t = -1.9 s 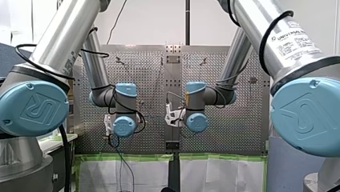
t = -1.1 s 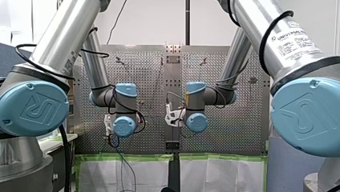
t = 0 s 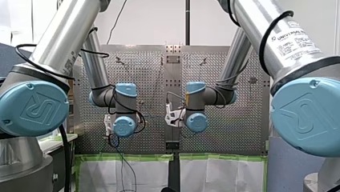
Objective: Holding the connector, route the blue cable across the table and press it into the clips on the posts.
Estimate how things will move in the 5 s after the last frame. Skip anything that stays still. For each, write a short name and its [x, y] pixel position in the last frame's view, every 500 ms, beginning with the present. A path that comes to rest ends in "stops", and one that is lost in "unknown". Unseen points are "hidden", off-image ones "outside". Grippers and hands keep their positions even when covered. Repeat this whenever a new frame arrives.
robot's left gripper: [138, 116] [138, 116] [138, 116] [138, 116] [138, 116] [138, 116] [138, 118] [137, 126] [137, 126] [137, 126] [134, 119]
robot's right gripper: [182, 114] [182, 114] [182, 114] [182, 114] [182, 114] [182, 114] [182, 114] [182, 114] [178, 124] [181, 139] [170, 123]

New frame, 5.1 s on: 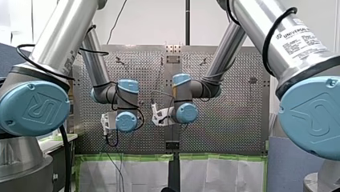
blue cable with connector: [122, 145] [120, 135] [117, 129] [115, 126] [114, 123] [113, 120] [111, 118] [110, 117] [109, 117] [109, 118] [109, 120]
robot's left gripper: [134, 115] [128, 99] [120, 87] [118, 74] [115, 64] [113, 62] [110, 61] [106, 60] [108, 58] [108, 60] [105, 60]
robot's right gripper: [167, 118] [162, 93] [156, 83] [153, 81] [150, 72] [148, 63] [144, 63] [143, 52] [139, 54] [139, 56] [142, 57]

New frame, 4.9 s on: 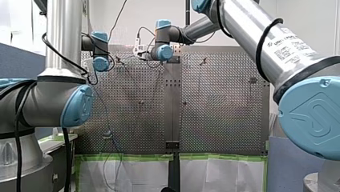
robot's left gripper: [107, 60] [109, 62] [107, 70] [105, 71] [101, 72] [98, 73] [101, 72] [109, 61] [120, 57] [125, 55] [129, 60]
robot's right gripper: [141, 56] [145, 57] [148, 58] [152, 63] [150, 62] [148, 62] [144, 62] stops

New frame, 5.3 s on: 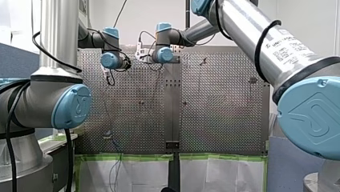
blue cable with connector: [114, 121] [113, 122] [118, 125] [122, 128] [124, 130] [125, 130] [125, 129] [125, 128] [126, 126] [128, 124] [130, 122]
robot's left gripper: [130, 63] [128, 63] [126, 72] [128, 87] [131, 92] [132, 101] [133, 103] [133, 105] [134, 103] stops
robot's right gripper: [145, 60] [145, 60] [147, 68] [148, 80] [153, 92] [155, 99] [157, 100] [157, 100] [159, 102] [163, 103] [167, 102]

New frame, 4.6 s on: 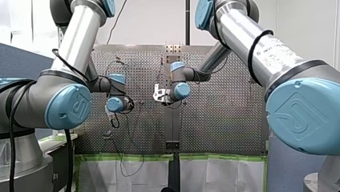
blue cable with connector: [129, 124] [130, 122] [130, 122] [131, 122] [134, 121] stops
robot's left gripper: [133, 104] [130, 102] [127, 106] [128, 107] [131, 103] [143, 96] [152, 99] [153, 99] [155, 102] [156, 108] [157, 109]
robot's right gripper: [164, 103] [168, 102] [168, 102] [168, 102] [169, 102] stops

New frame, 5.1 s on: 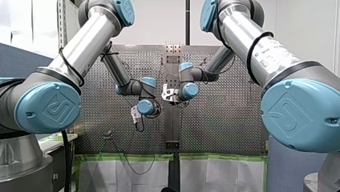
blue cable with connector: [136, 121] [135, 119] [135, 117] [136, 113] [136, 107] [135, 104] [135, 105] [136, 105] [135, 103] [135, 101] [133, 100]
robot's left gripper: [157, 109] [155, 103] [155, 91] [156, 79] [157, 63] [156, 58] [155, 60] [154, 62] [153, 65] [152, 68] [151, 62]
robot's right gripper: [171, 102] [173, 93] [177, 87] [178, 76] [178, 57] [181, 54] [181, 59] [182, 61] [185, 61] stops

